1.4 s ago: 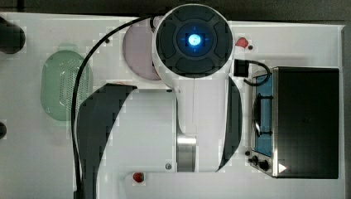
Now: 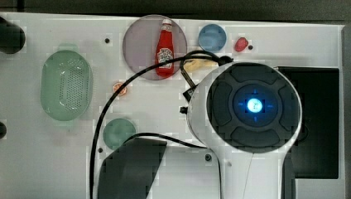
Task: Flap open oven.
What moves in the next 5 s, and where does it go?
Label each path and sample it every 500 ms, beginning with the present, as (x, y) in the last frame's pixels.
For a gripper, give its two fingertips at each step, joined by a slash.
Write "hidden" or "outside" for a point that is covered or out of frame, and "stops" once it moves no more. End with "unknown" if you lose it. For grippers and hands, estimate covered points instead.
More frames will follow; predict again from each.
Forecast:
blue oven door with black handle: hidden (263, 114) (263, 114) (263, 114) (263, 114) (263, 114) (263, 114) (259, 114) (248, 114) (235, 113) (233, 113)
gripper: (210, 125)/(202, 114) (234, 129)/(224, 121) (277, 124)/(266, 120) (287, 123)/(277, 121) (273, 123)/(264, 122) (274, 121)/(265, 120) (275, 120)/(265, 120) (262, 115)/(253, 115) (241, 111)/(233, 112) (215, 114)/(209, 115) (209, 119)/(202, 119)

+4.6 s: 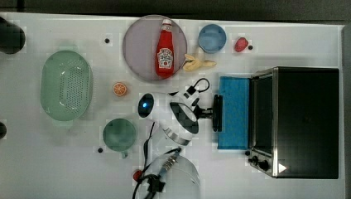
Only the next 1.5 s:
gripper: (213, 115)/(206, 116) (209, 119)/(202, 119) (201, 113)/(195, 110) (189, 99)/(182, 92)

